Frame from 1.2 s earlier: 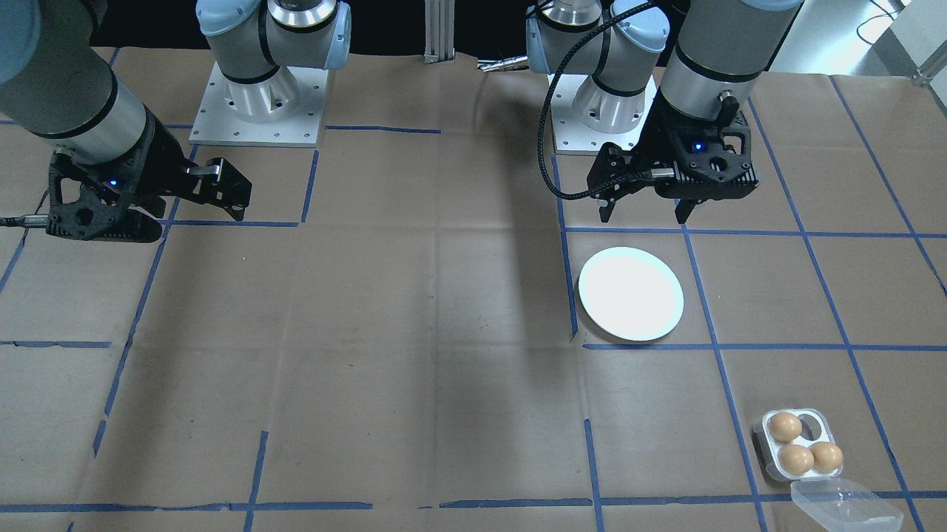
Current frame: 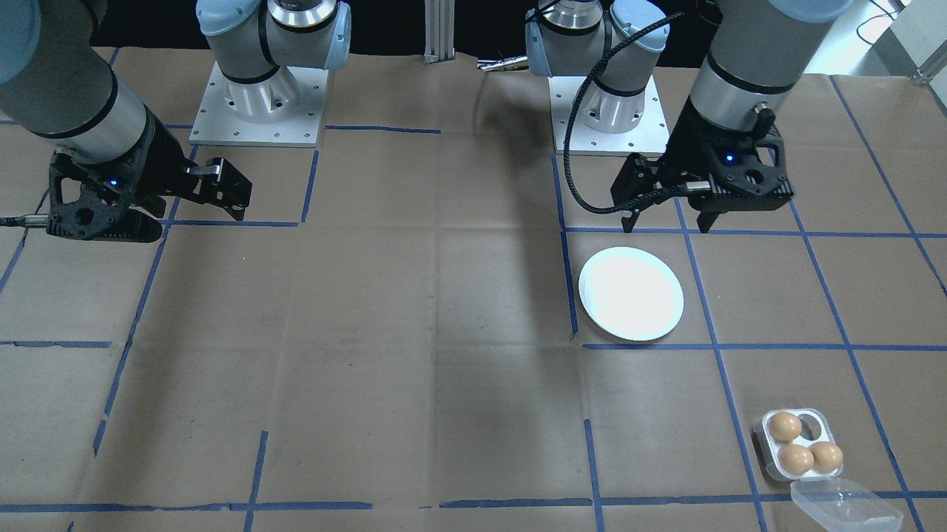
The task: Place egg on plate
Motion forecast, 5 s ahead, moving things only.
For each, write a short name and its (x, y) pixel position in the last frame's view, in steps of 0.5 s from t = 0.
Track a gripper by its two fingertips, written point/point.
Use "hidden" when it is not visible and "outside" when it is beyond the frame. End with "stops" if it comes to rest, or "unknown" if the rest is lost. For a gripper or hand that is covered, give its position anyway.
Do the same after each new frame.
brown egg: (786, 427) (786, 427) (786, 427) (786, 427) (786, 427) (786, 427) (786, 427) (787, 428) (791, 426) (798, 421) (757, 374)
robot's left gripper: (721, 239)/(650, 240) (858, 322)/(787, 326) (909, 392)/(842, 395) (866, 396)/(806, 398) (835, 419)/(779, 421) (817, 425)/(768, 427) (806, 425)/(770, 426) (797, 427)/(775, 428) (786, 428)/(784, 428) (793, 424)/(792, 424) (794, 368)/(794, 368)

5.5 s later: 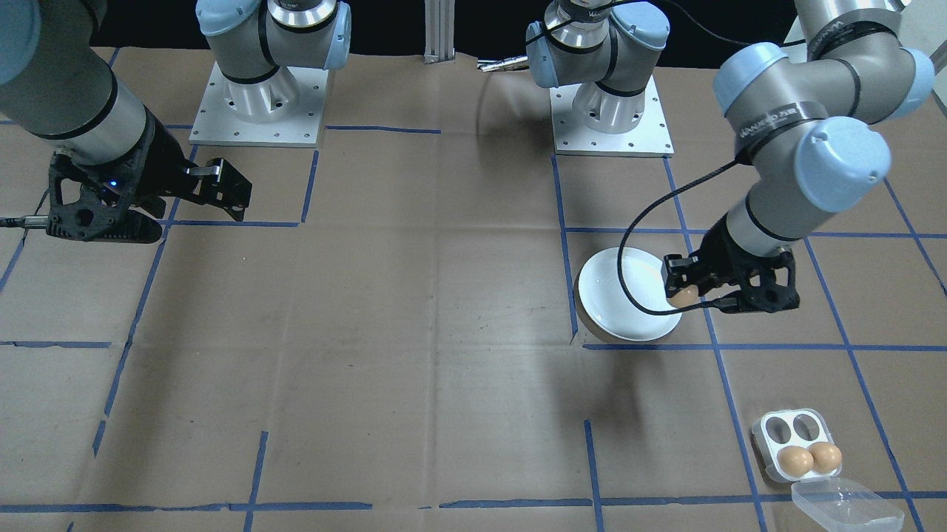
brown egg: (682, 294) (664, 305) (646, 317) (642, 322) (650, 321) (658, 321) stops
robot's left gripper: (685, 294)/(685, 294) (644, 286)/(639, 287) (664, 291)/(615, 293) (689, 283)/(635, 286) (735, 292)/(674, 294) (816, 348)/(748, 342) (878, 399)/(805, 374) (899, 446)/(829, 400) (883, 465)/(830, 409) (858, 468)/(815, 414) (846, 471)/(809, 422)

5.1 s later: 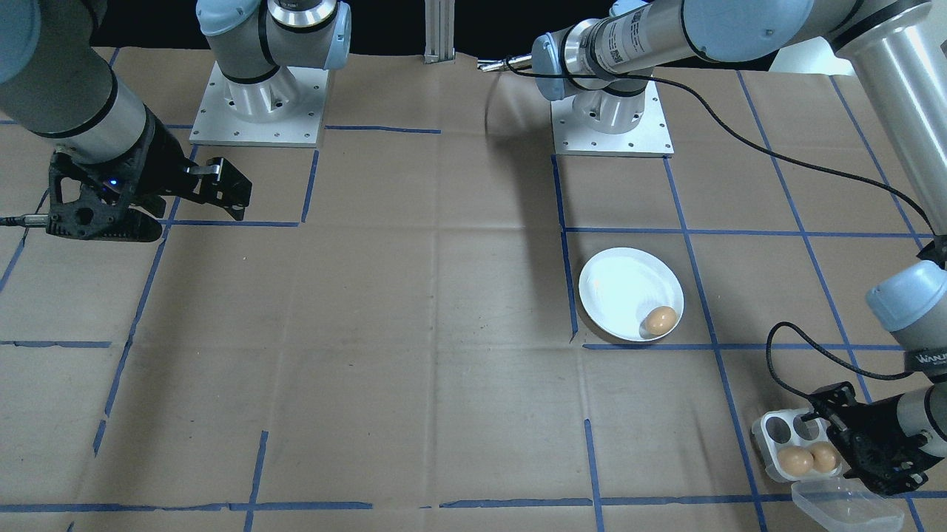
brown egg: (826, 457) (825, 457) (824, 457) (820, 426) (816, 388) (785, 348) (695, 308) (657, 296) (648, 300) (640, 303) (638, 304)
robot's left gripper: (845, 472)/(810, 425) (837, 470)/(813, 439) (833, 468)/(816, 447) (839, 467)/(824, 449) (866, 429)/(849, 411) (795, 343)/(777, 332) (691, 294)/(673, 290) (660, 302)/(629, 299) (670, 300)/(619, 297) (707, 299)/(649, 297) (766, 313)/(703, 318)

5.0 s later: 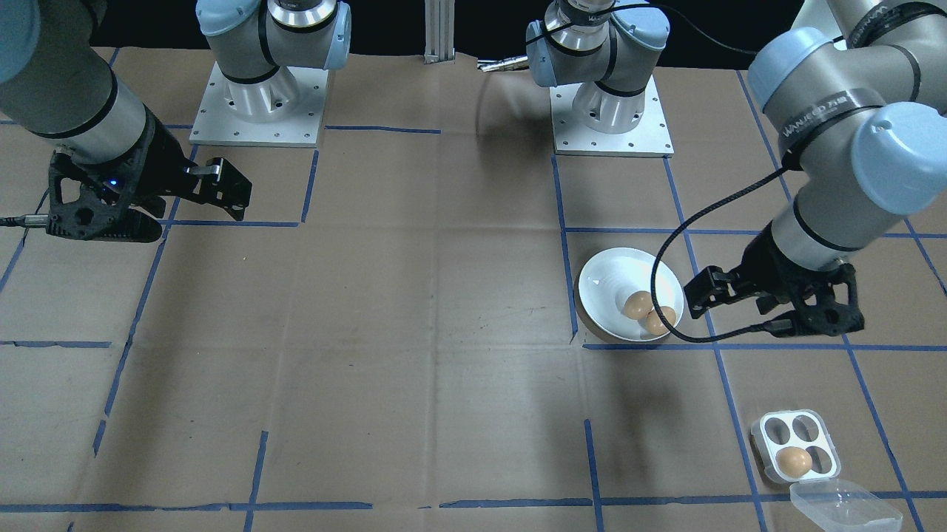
brown egg: (795, 460) (795, 460) (795, 460) (795, 460) hidden hidden hidden hidden hidden hidden (673, 301)
robot's left gripper: (762, 310)/(699, 314) (871, 395)/(808, 406) (861, 448)/(804, 457) (833, 457)/(781, 463) (821, 467)/(776, 472) (814, 465)/(777, 469) (806, 465)/(782, 468) (799, 466)/(789, 467) (818, 457)/(809, 458) (816, 396)/(808, 397) (715, 315)/(708, 316)

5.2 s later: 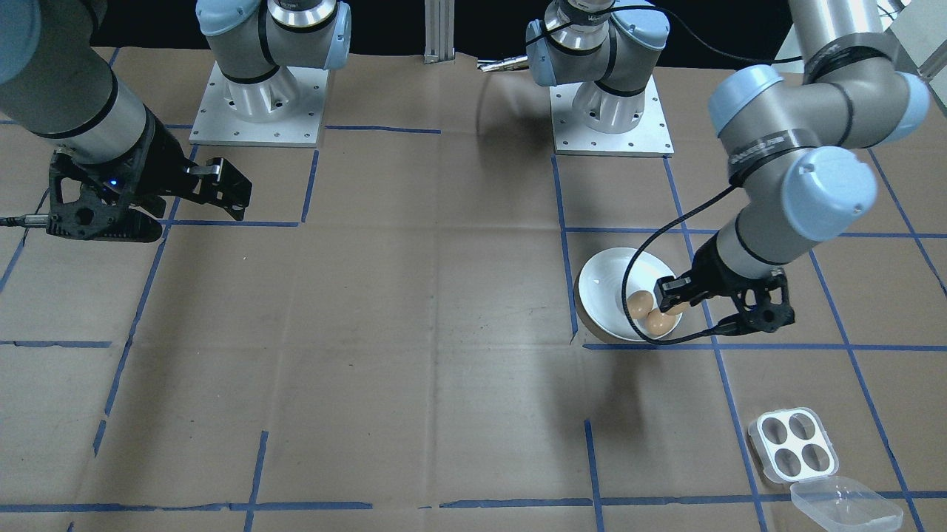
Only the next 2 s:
brown egg: (638, 304) hidden hidden hidden (654, 270)
brown egg: (673, 301) (643, 301) (624, 304) (627, 312) (629, 319)
robot's left gripper: (671, 305)/(664, 306) (628, 303)/(620, 304) (649, 296)/(601, 304) (671, 281)/(618, 290) (683, 224)/(624, 234)

